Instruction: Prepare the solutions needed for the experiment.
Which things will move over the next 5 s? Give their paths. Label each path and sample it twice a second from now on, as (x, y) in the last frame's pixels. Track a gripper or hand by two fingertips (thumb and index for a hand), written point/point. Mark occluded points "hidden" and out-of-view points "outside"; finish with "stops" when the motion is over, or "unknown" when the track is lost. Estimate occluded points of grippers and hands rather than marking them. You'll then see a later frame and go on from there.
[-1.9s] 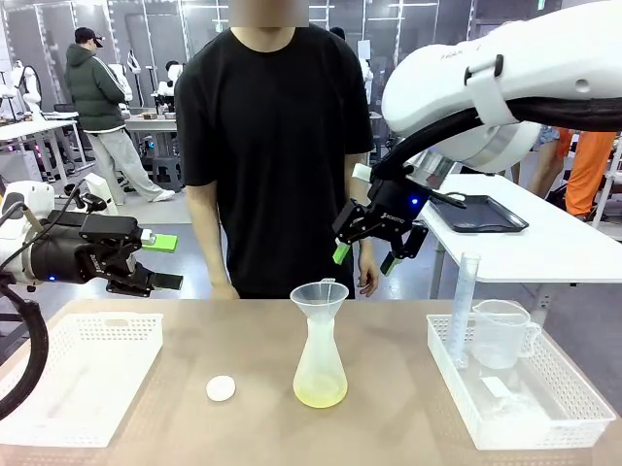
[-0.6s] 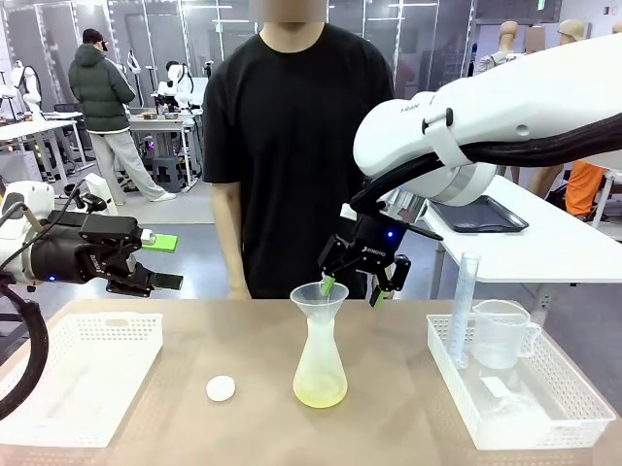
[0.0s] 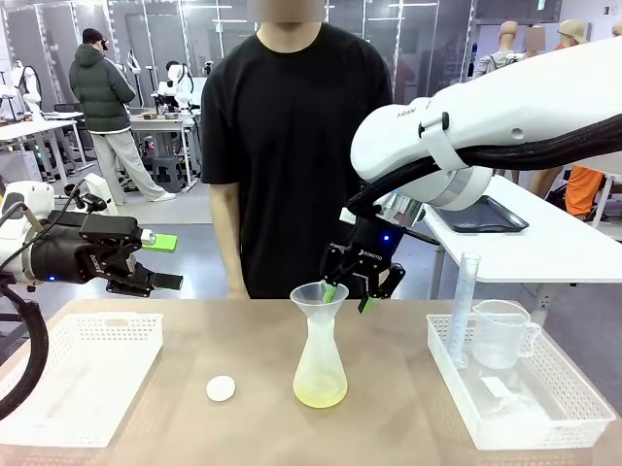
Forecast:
clear plastic funnel: (320, 306) (319, 307) (318, 307) (317, 303) (315, 291) (315, 272) (319, 258) (363, 253) (438, 268) (519, 277) (537, 279)
hand on the left: (250, 306)/(242, 318) (250, 306)/(242, 318) (250, 306)/(242, 318) (251, 306)/(243, 318) (251, 305)/(243, 318) (251, 305)/(243, 317) (251, 305)/(243, 317) (251, 305)/(243, 317) (252, 304)/(244, 317) (271, 284)/(261, 301) (302, 297)/(297, 324)
robot's right gripper: (355, 311)/(330, 304) (337, 313)/(335, 312) (336, 314)/(335, 313) (333, 310)/(331, 310) (334, 300)/(333, 300) (334, 278)/(332, 278) (337, 262)/(335, 262) (375, 260)/(374, 259) (457, 278)/(455, 277) (532, 293)/(530, 292) (555, 294)/(554, 292)

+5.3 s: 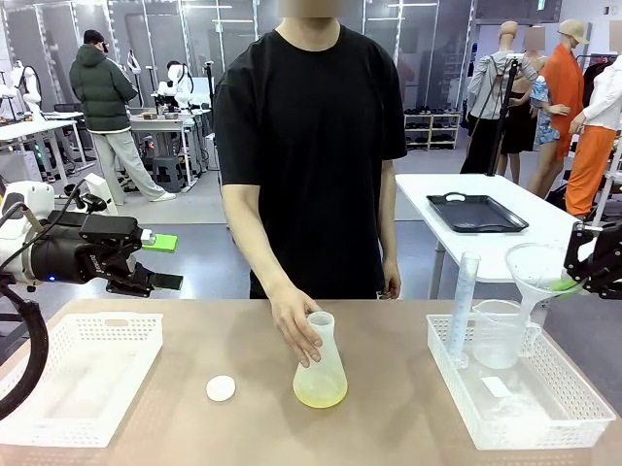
clear plastic funnel: (537, 279) (528, 307) (519, 336) (512, 362) (509, 375) (507, 385) stops
conical flask with yellow liquid: (320, 365) (308, 359) (295, 353) (286, 349) (286, 349) (286, 349) (292, 324) (293, 309) (294, 307) (292, 323) (288, 343)
white screw cap: (221, 388) (221, 388) (221, 388) (225, 378) (247, 328) (274, 295) (286, 279) (287, 265) (289, 264) (287, 279) (283, 298)
hand on the left: (321, 311)/(321, 344) (309, 307)/(307, 338) (297, 303)/(294, 333) (286, 297)/(280, 324) (276, 281)/(268, 304) (275, 279)/(267, 293) (283, 274)/(291, 276) (284, 257)/(295, 254) (289, 243)/(285, 249) (291, 260)/(280, 272) (292, 286)/(276, 301)
hand on the right: (383, 292)/(390, 299) (385, 294)/(392, 301) (387, 296)/(395, 302) (379, 298)/(387, 306) (329, 297)/(337, 320) (290, 297)/(290, 330) (292, 280)/(284, 302) (294, 265)/(286, 285) (296, 262)/(290, 283) (310, 262)/(308, 279) (328, 261)/(328, 273)
robot's right gripper: (553, 294)/(552, 293) (536, 317)/(534, 316) (528, 345)/(527, 344) (539, 366)/(525, 357) (539, 367)/(524, 356) (539, 367)/(524, 356) (539, 367)/(524, 356) (539, 366)/(523, 355) (504, 313)/(490, 301) (475, 262)/(462, 232) (451, 269)/(446, 235)

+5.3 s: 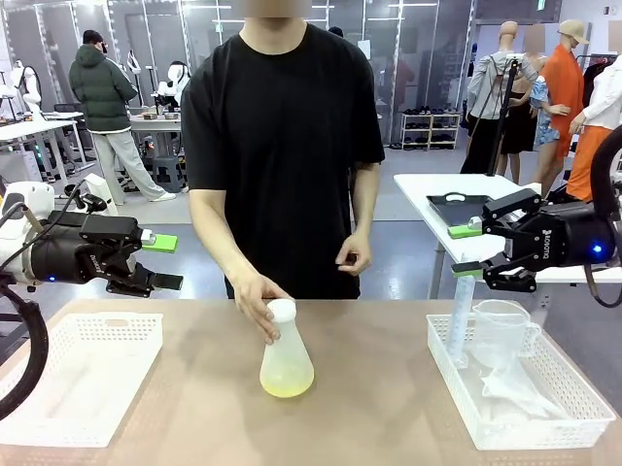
clear plastic funnel: (507, 385) (507, 385) (507, 385) (507, 385) (507, 385) (507, 385) (507, 385) (504, 377) (489, 324) (470, 235) (471, 204)
white plastic basket: (516, 383) (516, 383) (516, 383) (516, 383) (516, 383) (516, 383) (516, 383) (514, 374) (497, 320) (470, 234) (473, 204)
clear graduated cylinder: (462, 311) (462, 311) (462, 311) (462, 311) (462, 311) (462, 311) (462, 311) (460, 303) (451, 261) (437, 195) (442, 175)
clear measuring jug: (501, 334) (501, 334) (501, 334) (501, 334) (501, 334) (501, 334) (501, 334) (499, 326) (485, 282) (464, 212) (465, 186)
hand on the left: (293, 301)/(273, 318) (285, 298)/(265, 309) (285, 284)/(275, 291) (295, 273)/(291, 279) (318, 274)/(316, 281) (390, 287)/(392, 298) (498, 367)/(511, 391) (531, 397)/(546, 422) (506, 332)/(514, 346) (473, 232)/(478, 241) (474, 202)/(477, 210)
hand on the right: (338, 261)/(340, 269) (364, 279)/(366, 286) (363, 285)/(366, 291) (357, 279)/(361, 286) (366, 271)/(370, 278) (398, 259)/(400, 267) (444, 283)/(435, 299) (460, 286)/(447, 303) (456, 252)/(449, 267) (442, 196)/(446, 210) (443, 173)/(448, 184)
robot's left gripper: (175, 246)/(181, 280) (175, 246)/(181, 280) (175, 246)/(181, 280) (181, 248)/(186, 281) (215, 257)/(221, 270) (221, 264)/(228, 263) (224, 267)/(231, 267) (240, 290)/(249, 263) (244, 295)/(252, 265) (248, 309)/(257, 279) (252, 347)/(260, 318)

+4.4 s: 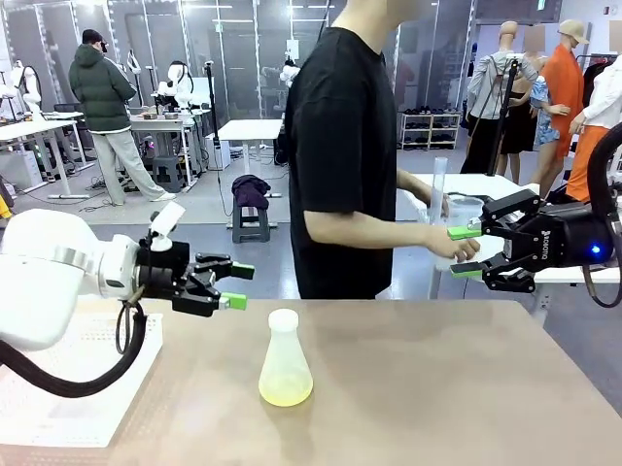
clear plastic funnel: (469, 243) (470, 205) stops
conical flask with yellow liquid: (285, 364) (285, 364) (285, 364) (285, 364) (285, 364) (285, 364) (286, 363) (287, 362) (284, 362) (278, 354) (257, 321)
white screw cap: (283, 319) (283, 319) (283, 319) (283, 319) (283, 319) (283, 319) (286, 319) (287, 317) (283, 316) (278, 307) (258, 272)
white plastic basket: (469, 241) (471, 205) (478, 199) stops
clear graduated cylinder: (436, 200) (439, 175) (454, 178) stops
clear measuring jug: (465, 218) (463, 185) (473, 189) (473, 193) stops
hand on the left: (473, 240)/(478, 249) (471, 202)/(475, 210) (483, 201)/(485, 211) (481, 219)/(487, 233) (480, 231)/(489, 246) (480, 232)/(490, 246) (479, 234)/(490, 246) (479, 236)/(492, 245) (480, 236)/(496, 246) stops
hand on the right: (442, 202)/(445, 217) (442, 173)/(447, 184) (448, 173)/(451, 183) (439, 183)/(442, 192) (433, 189)/(437, 198) (431, 190)/(435, 199) outside outside outside outside outside
robot's left gripper: (246, 300)/(254, 270) (252, 342)/(260, 313) (254, 359)/(263, 333) (259, 353)/(268, 327) (271, 357)/(279, 330) (295, 350)/(302, 325) (308, 350)/(314, 329) (313, 346)/(315, 333) (312, 338)/(313, 335) (309, 333)/(310, 326) (291, 294)/(293, 286)

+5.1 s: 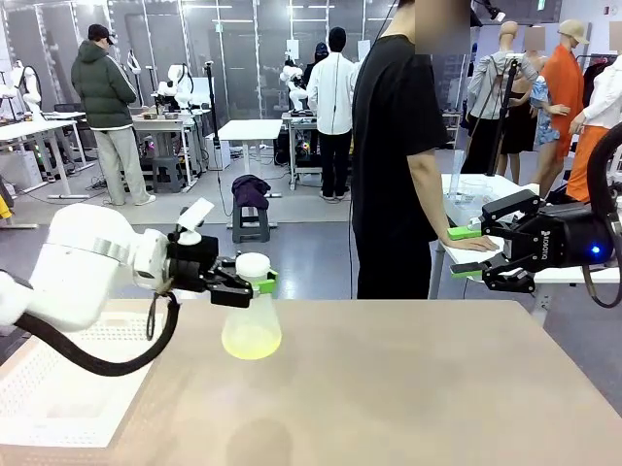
conical flask with yellow liquid: (252, 314) (214, 307) (145, 311) (77, 315) (64, 317) (64, 319) (67, 336) (76, 350) (86, 349) (92, 357) (95, 357)
white screw cap: (253, 264) (215, 256) (137, 260) (59, 264) (45, 267) (46, 269) (53, 289) (63, 306) (72, 307) (80, 315) (84, 315)
robot's left gripper: (284, 289)/(287, 282) (241, 279)/(245, 272) (136, 270)/(139, 262) (86, 279)/(88, 272) (85, 282)/(87, 275) (86, 283)/(88, 276) (90, 307)/(92, 298) (96, 321)/(99, 313) (104, 321)/(107, 314) (110, 329)/(114, 322) (105, 339)/(116, 319)

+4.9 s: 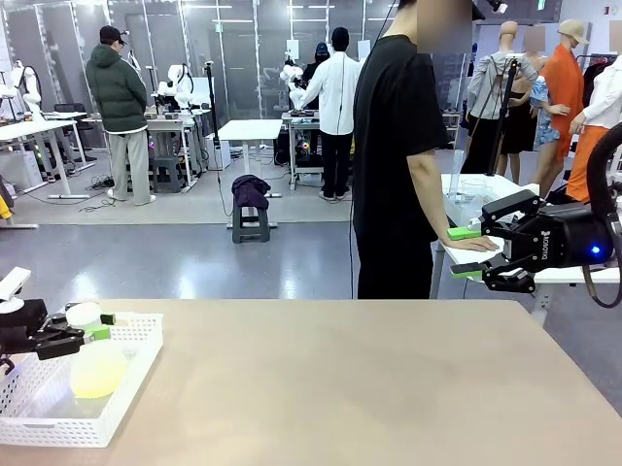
robot's left gripper: (108, 336)/(116, 319) (94, 346)/(110, 318) (93, 347)/(109, 318) (93, 347)/(109, 318) (92, 348)/(108, 318) (57, 347)/(72, 317) (18, 314)/(40, 290) (43, 226)/(81, 237) (96, 191)/(127, 231) (111, 196)/(134, 240) (111, 196)/(133, 240)

